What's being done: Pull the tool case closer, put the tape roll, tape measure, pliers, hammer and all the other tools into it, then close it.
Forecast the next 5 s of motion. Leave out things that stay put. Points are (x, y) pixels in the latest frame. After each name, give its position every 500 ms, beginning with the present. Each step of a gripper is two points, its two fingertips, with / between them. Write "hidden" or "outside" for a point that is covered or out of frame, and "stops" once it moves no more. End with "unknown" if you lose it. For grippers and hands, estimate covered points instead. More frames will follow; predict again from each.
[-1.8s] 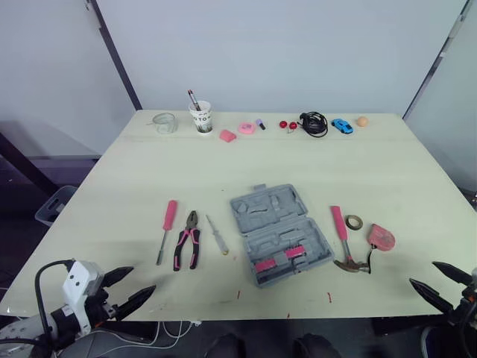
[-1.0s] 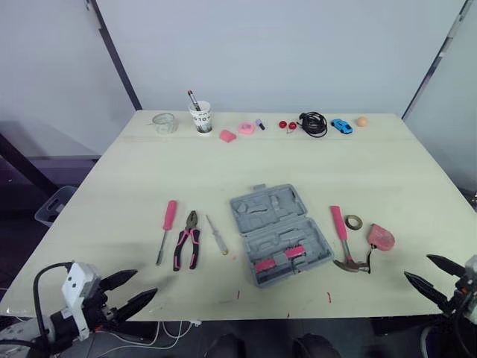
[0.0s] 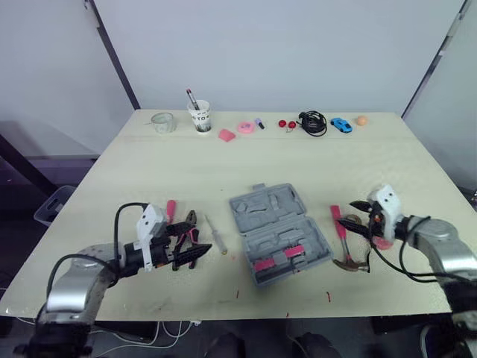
grey tool case: (279, 234) (279, 234) (279, 234) (277, 234) (277, 235) (278, 238) (280, 253) (282, 264) (284, 268) (286, 270) (286, 272)
left gripper: (195, 225)/(212, 245) (219, 236)/(222, 241) (232, 241)/(232, 243) (237, 245)/(237, 246) (240, 240)/(240, 242) (243, 237)/(242, 240) (243, 248)/(242, 250) (245, 256)/(244, 258) (247, 259)/(245, 261) stops
right gripper: (337, 220)/(349, 203) (317, 212)/(320, 207) (309, 215)/(310, 213) (306, 217)/(307, 216) (304, 219)/(305, 218) (304, 224)/(305, 223) (310, 245)/(311, 244) (315, 258)/(315, 257) (317, 262)/(318, 260) stops

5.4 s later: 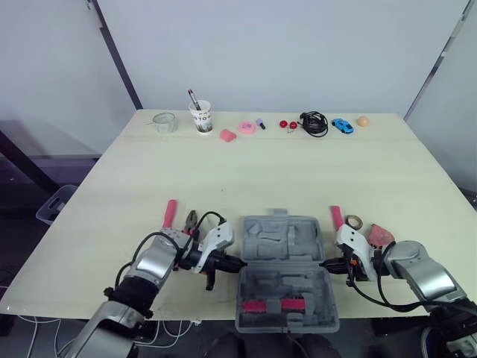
grey tool case: (286, 273) (285, 279) (284, 282) (284, 284) (283, 285) (283, 284) (283, 282) stops
left gripper: (247, 263)/(246, 266) (247, 268)/(246, 271) (246, 271)/(245, 274) (245, 274)/(243, 276) (243, 276)/(242, 278) (242, 276)/(241, 278) (242, 276)/(240, 278) (241, 276)/(240, 278) (242, 274)/(240, 276) stops
right gripper: (318, 266)/(319, 264) (320, 273)/(320, 271) (319, 275)/(320, 273) (318, 277)/(319, 275) (317, 278)/(318, 276) (316, 276)/(317, 274) stops

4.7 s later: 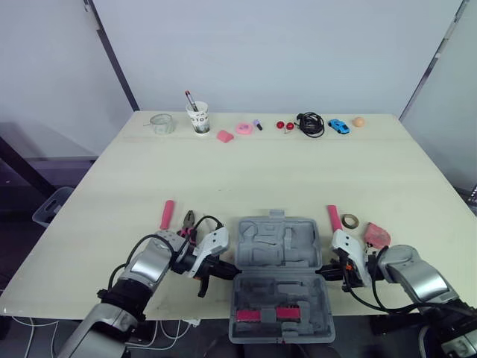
left gripper: (242, 271)/(241, 274) (242, 271)/(241, 274) (244, 271)/(242, 274) (246, 271)/(244, 273) (245, 271)/(244, 273) (235, 260)/(234, 261) (191, 246)/(198, 252) (146, 251)/(162, 261) (122, 267)/(146, 279) (128, 259)/(154, 273) (148, 244)/(174, 259)
right gripper: (315, 272)/(315, 271) (315, 272)/(316, 271) (317, 273)/(317, 271) (322, 272)/(323, 271) (329, 269)/(330, 267) (344, 256)/(344, 254) (375, 254)/(383, 248) (401, 268)/(419, 258) (408, 288)/(433, 276) (400, 280)/(425, 263) (379, 271)/(397, 249)

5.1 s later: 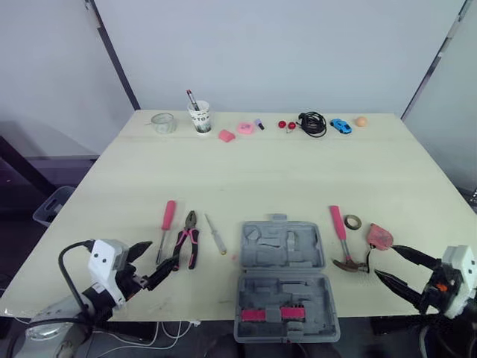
black tape roll: (353, 222) (353, 222) (353, 222) (353, 222) (353, 222) (353, 222) (354, 222) (307, 227) (261, 231) (249, 233) (247, 233)
left gripper: (152, 242)/(179, 256) (192, 230)/(211, 256) (219, 226)/(227, 261) (230, 223)/(236, 261) (236, 222)/(241, 262) (238, 223)/(243, 263) (240, 221)/(245, 262) (216, 225)/(228, 259) (191, 230)/(211, 256) (185, 229)/(207, 255) (185, 230)/(206, 256)
right gripper: (374, 270)/(391, 246) (357, 254)/(371, 228) (352, 242)/(359, 214) (358, 244)/(359, 217) (358, 239)/(357, 219) (356, 230)/(354, 222) (355, 229)/(354, 223) (308, 233)/(307, 227) (261, 237)/(261, 231) (249, 240)/(249, 234) (247, 240)/(247, 234)

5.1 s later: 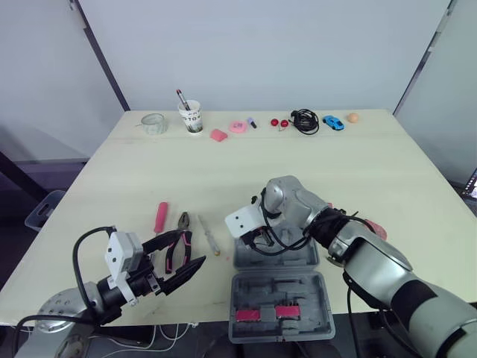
left gripper: (185, 230)/(206, 257) (184, 231)/(206, 257) (182, 229)/(204, 255) (182, 228)/(203, 253) (180, 227)/(200, 251) (165, 234)/(188, 254) (150, 242)/(175, 258) (134, 251)/(161, 264) (112, 271)/(140, 280) (151, 235)/(172, 257) (200, 226)/(213, 259)
right gripper: (247, 240)/(247, 234) (246, 239)/(244, 228) (239, 233)/(240, 223) (235, 231)/(237, 222) (246, 237)/(249, 232) (289, 242)/(299, 235) (331, 247)/(350, 237) (371, 257)/(397, 246) (401, 287)/(433, 282) (386, 268)/(417, 263) (362, 251)/(389, 248)

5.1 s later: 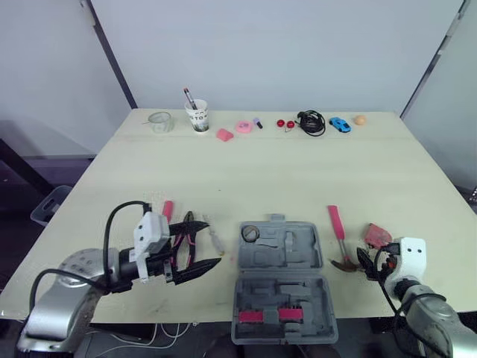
pink tape measure: (377, 236) (377, 236) (377, 236) (377, 236) (377, 236) (378, 236) (377, 249) (376, 260) (376, 266) (377, 272) (378, 274)
left gripper: (209, 225)/(221, 259) (229, 217)/(238, 256) (230, 217)/(238, 255) (231, 216)/(240, 254) (239, 224)/(244, 266) (242, 222)/(245, 266) (246, 226)/(246, 273) (248, 230)/(246, 278) stops
right gripper: (358, 248)/(384, 245) (360, 250)/(385, 242) (361, 247)/(385, 237) (363, 244)/(385, 234) (367, 243)/(385, 233) (368, 243)/(385, 233) (370, 258)/(387, 247) (372, 270)/(388, 259) (372, 276)/(388, 264) (373, 282)/(389, 270) (373, 285)/(390, 273)

